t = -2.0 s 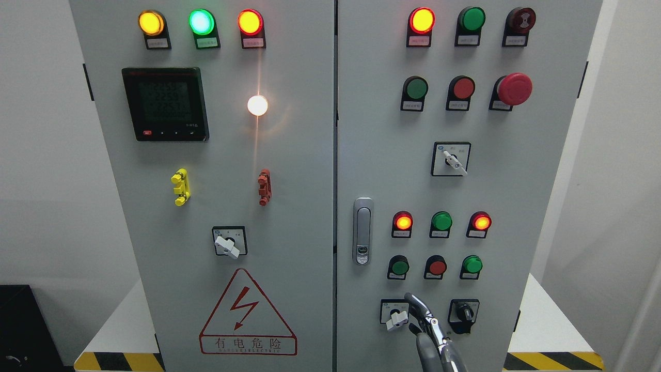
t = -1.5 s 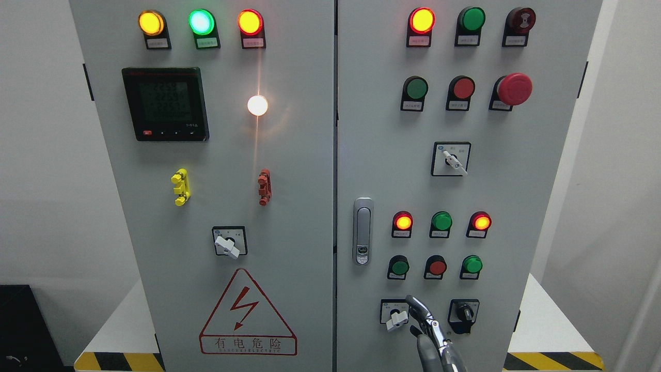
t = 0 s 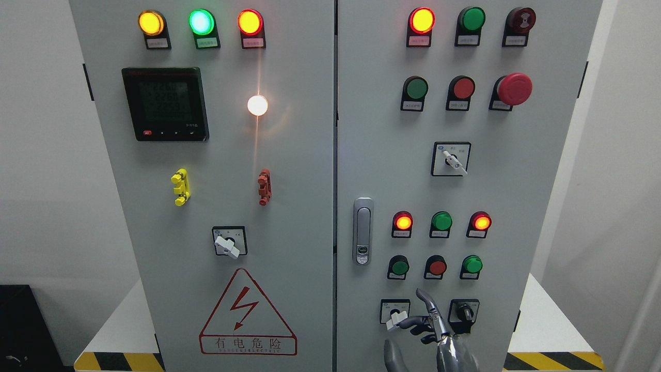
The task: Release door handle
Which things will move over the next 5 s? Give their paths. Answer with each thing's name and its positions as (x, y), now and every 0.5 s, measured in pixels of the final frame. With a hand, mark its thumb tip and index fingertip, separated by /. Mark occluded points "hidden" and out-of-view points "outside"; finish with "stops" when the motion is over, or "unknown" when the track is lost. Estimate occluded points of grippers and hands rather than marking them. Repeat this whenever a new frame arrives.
grey robot hand: (388, 341)/(418, 290) (367, 332)/(400, 275) (353, 328)/(385, 269) (348, 325)/(377, 265) (345, 320)/(371, 260) (343, 314)/(367, 254) (342, 311)/(365, 251) stops

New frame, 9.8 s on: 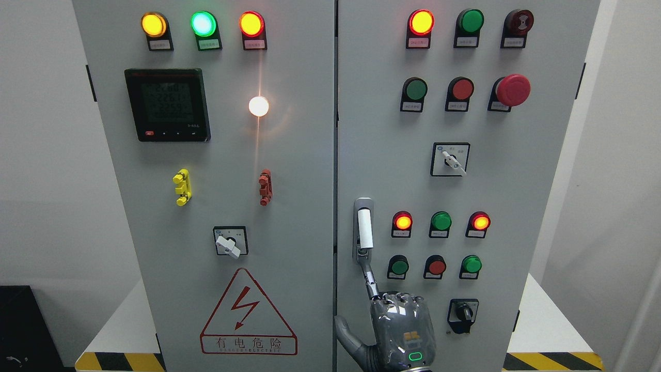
grey robot hand: (337, 317)/(362, 256) (337, 317)/(362, 256) (337, 317)/(362, 256) (337, 316)/(362, 255) (337, 314)/(362, 257) (337, 311)/(362, 258) (339, 312)/(364, 267) (344, 316)/(369, 286) (348, 320)/(374, 305) (348, 309)/(377, 302) (346, 293)/(380, 293)

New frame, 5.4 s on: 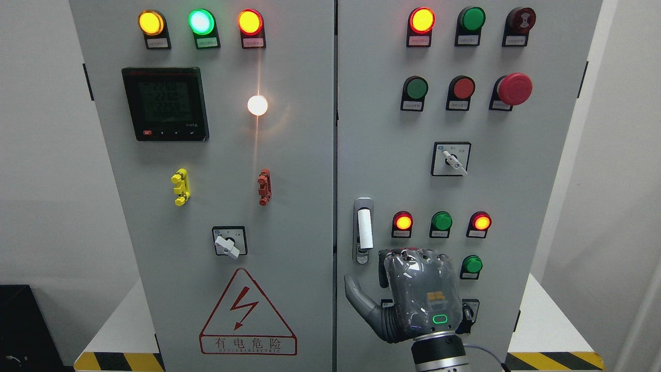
grey robot hand: (347, 276)/(383, 282) (346, 266)/(382, 273) (345, 256)/(381, 264) (345, 249)/(381, 258) (346, 244)/(380, 254) (348, 243)/(381, 254) (350, 241)/(381, 254) (352, 240)/(382, 253) (354, 239)/(383, 253) stops

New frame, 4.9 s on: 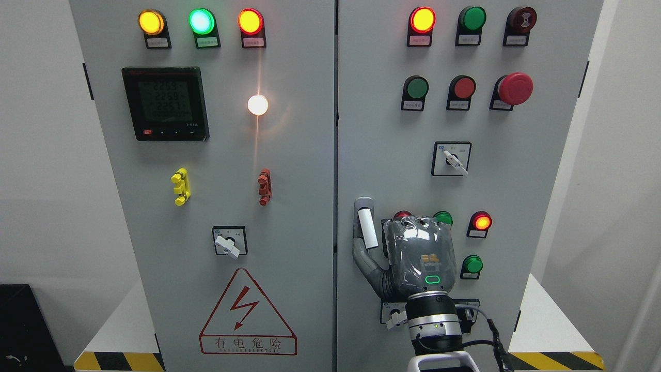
grey robot hand: (357, 239)/(386, 253) (358, 239)/(387, 253) (360, 239)/(388, 253) (362, 238)/(390, 252) (364, 238)/(391, 252) (366, 238)/(392, 252) (368, 237)/(393, 251) (369, 236)/(395, 250) (370, 236)/(396, 249) stops

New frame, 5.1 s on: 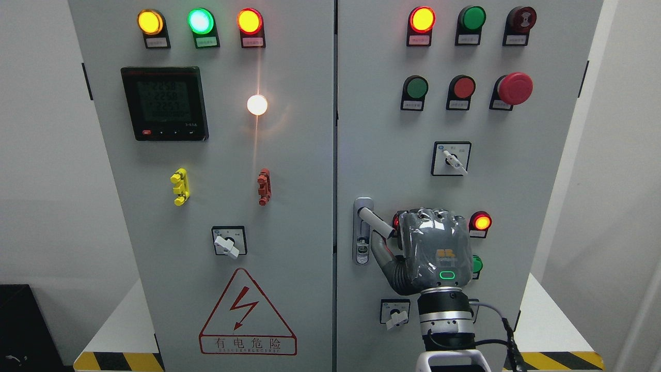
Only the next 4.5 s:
grey robot hand: (375, 233)/(400, 246) (376, 230)/(401, 245) (377, 229)/(402, 244) (378, 229)/(404, 244) (379, 228)/(405, 244) (380, 227)/(405, 243) (380, 226)/(407, 243) (382, 227)/(409, 244) (385, 236)/(411, 254) (392, 257)/(417, 271)

